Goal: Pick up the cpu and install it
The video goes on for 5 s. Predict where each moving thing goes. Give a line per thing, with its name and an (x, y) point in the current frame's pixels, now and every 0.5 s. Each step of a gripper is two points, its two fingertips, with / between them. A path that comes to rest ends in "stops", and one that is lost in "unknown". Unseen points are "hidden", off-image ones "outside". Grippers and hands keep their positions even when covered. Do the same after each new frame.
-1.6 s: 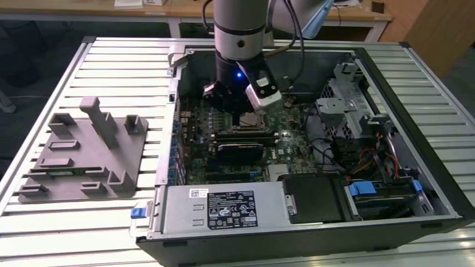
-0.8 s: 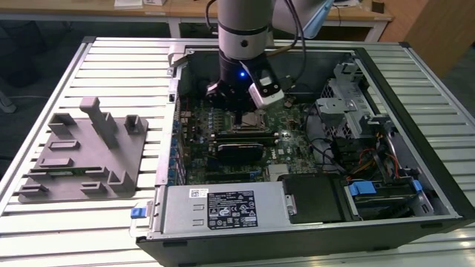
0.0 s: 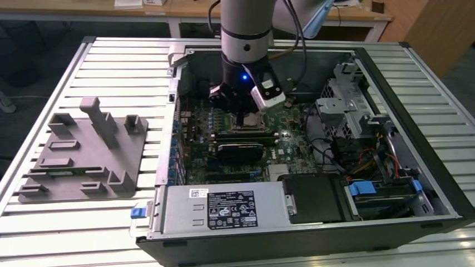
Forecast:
gripper: (240, 125)/(240, 125) (240, 126)/(240, 126) (240, 127)/(240, 127) (240, 129)/(240, 129) (238, 130)/(238, 130) (235, 131)/(235, 131) (234, 133)/(234, 133) stops

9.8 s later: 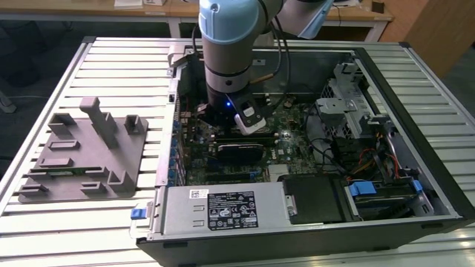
gripper: (228, 134)/(228, 134) (228, 132)/(228, 132) (228, 129)/(228, 129) (230, 127)/(230, 127) (236, 127)/(236, 127) (240, 126)/(240, 126) (241, 125)/(241, 125) (242, 124)/(242, 124) (242, 122)/(242, 122) (242, 118)/(242, 118) (242, 115)/(242, 115)

